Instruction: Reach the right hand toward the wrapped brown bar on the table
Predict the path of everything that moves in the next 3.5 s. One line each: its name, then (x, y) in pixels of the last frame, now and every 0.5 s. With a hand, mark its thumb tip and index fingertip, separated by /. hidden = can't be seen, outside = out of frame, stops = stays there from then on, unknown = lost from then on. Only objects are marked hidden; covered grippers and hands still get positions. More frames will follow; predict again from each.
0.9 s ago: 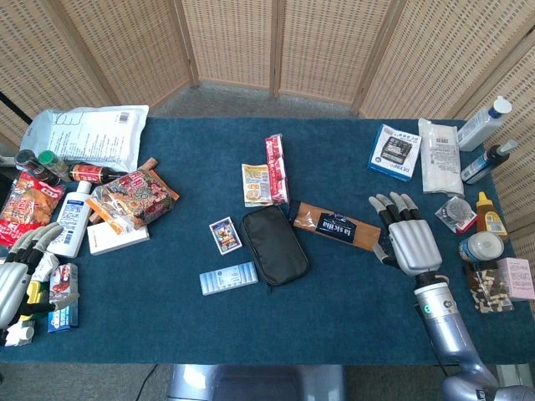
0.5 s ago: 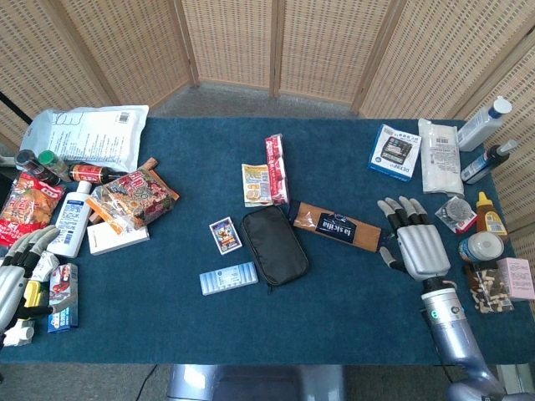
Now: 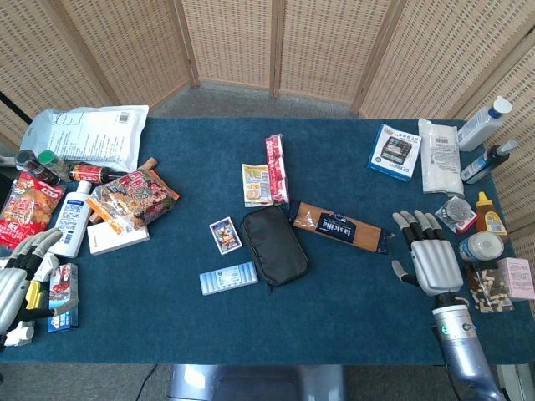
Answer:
wrapped brown spaghetti pack: (341, 226) (341, 226) (341, 226) (341, 226) (338, 229) (344, 229) (346, 223) (342, 210)
left robot hand: (78, 300)/(61, 233) (75, 298)/(60, 232) (69, 302)/(51, 233) (63, 302)/(44, 234) (59, 304)/(39, 236) (57, 305)/(34, 238) (60, 306)/(40, 238) (64, 305)/(44, 238)
right robot hand: (395, 262)/(395, 215) (354, 257)/(348, 212) (333, 247)/(326, 205) (331, 242)/(325, 200) (330, 238)/(329, 206) (336, 237)/(338, 207) (335, 229)/(337, 198) (328, 217)/(330, 182)

